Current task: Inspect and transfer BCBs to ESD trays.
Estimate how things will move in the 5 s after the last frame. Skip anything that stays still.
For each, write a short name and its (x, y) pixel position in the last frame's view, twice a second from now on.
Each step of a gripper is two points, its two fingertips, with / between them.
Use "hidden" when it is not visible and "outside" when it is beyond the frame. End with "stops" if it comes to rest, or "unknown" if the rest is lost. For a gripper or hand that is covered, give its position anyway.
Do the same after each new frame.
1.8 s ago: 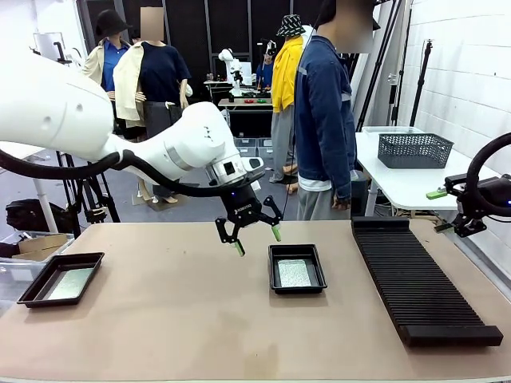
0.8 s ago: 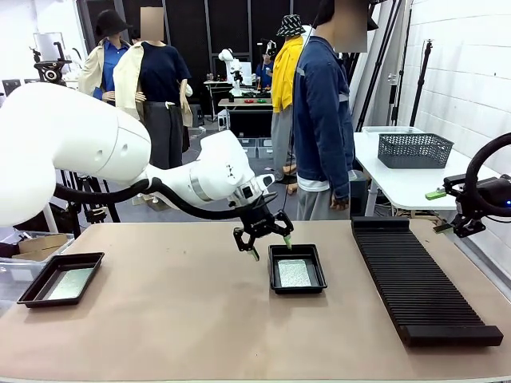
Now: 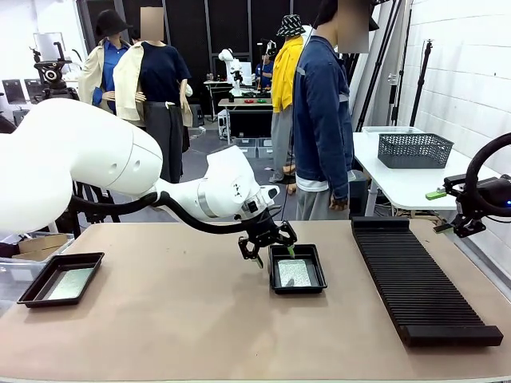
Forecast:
black tray with silver board: (296, 269) (297, 269) (298, 269) (299, 269) (298, 271) (297, 271) (285, 271) (256, 275) (227, 278) (201, 277) (180, 277)
robot's left gripper: (293, 257)/(264, 266) (294, 262)/(265, 269) (287, 264)/(269, 268) (279, 268)/(276, 268) (277, 270)/(276, 270) (277, 269)/(276, 270) (267, 268)/(267, 268) (235, 272)/(234, 272) (208, 278)/(207, 278) (180, 274)/(179, 274) (160, 277)/(159, 277)

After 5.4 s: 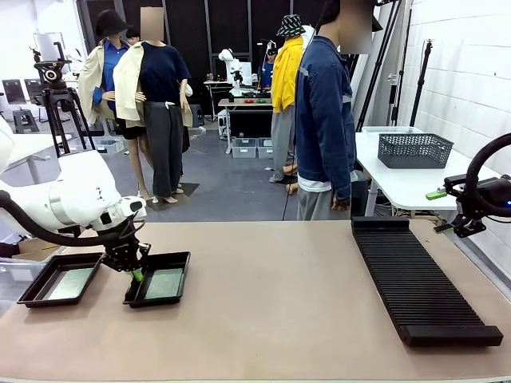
black tray with silver board: (157, 279) (142, 279) (136, 278) stops
robot's left gripper: (139, 279)/(138, 280) (123, 279)/(122, 279) (116, 276)/(115, 276) (117, 273)/(111, 274) (122, 261)/(101, 264) (124, 256)/(93, 261) (125, 257)/(93, 263) (125, 257)/(93, 262) (125, 257)/(93, 262) (125, 257)/(93, 262) (113, 251)/(82, 261)

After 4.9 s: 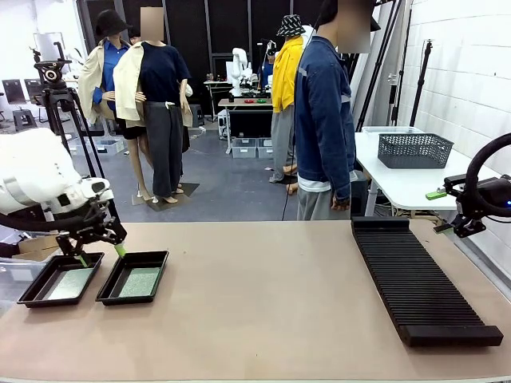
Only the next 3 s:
robot's left gripper: (120, 255)/(88, 263) (80, 218)/(56, 237) (40, 187)/(36, 216) (11, 181)/(18, 214) (20, 186)/(30, 220) (23, 198)/(33, 232) (23, 201)/(32, 236)

